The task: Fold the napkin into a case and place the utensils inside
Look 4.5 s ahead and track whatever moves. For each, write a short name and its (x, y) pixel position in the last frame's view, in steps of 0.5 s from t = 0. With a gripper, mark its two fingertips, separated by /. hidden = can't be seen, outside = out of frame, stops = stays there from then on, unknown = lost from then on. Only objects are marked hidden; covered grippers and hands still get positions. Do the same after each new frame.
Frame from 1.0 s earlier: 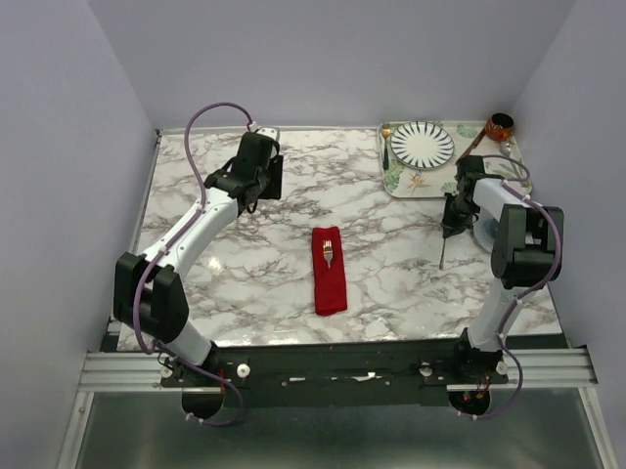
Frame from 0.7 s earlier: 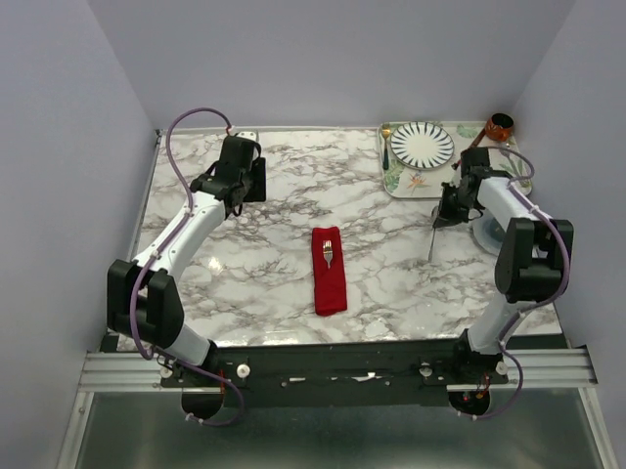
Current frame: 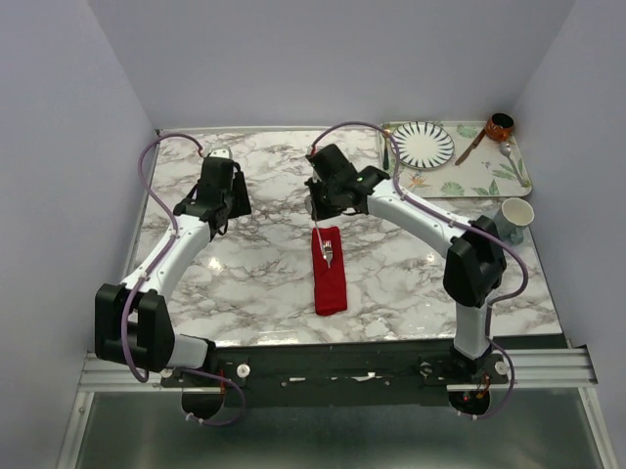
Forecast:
silver spoon: (315, 226) (315, 237) (319, 248) (321, 257) (323, 264) stops
robot's left gripper: (224, 207)/(244, 204) (223, 208)/(243, 205) (222, 214)/(242, 210) (221, 219)/(241, 215) (220, 222)/(241, 218) (220, 223)/(240, 218) (220, 222)/(240, 218) (217, 223)/(243, 218) (226, 179)/(258, 180) (234, 191)/(262, 199)
robot's right gripper: (316, 215)/(316, 215) (313, 225)/(313, 225) (317, 236)/(317, 236) (319, 245)/(319, 245) (322, 253)/(322, 253) (322, 258)/(322, 258) (319, 262)/(326, 261) (314, 253)/(327, 250) (325, 201)/(358, 190) (407, 221)/(437, 215)

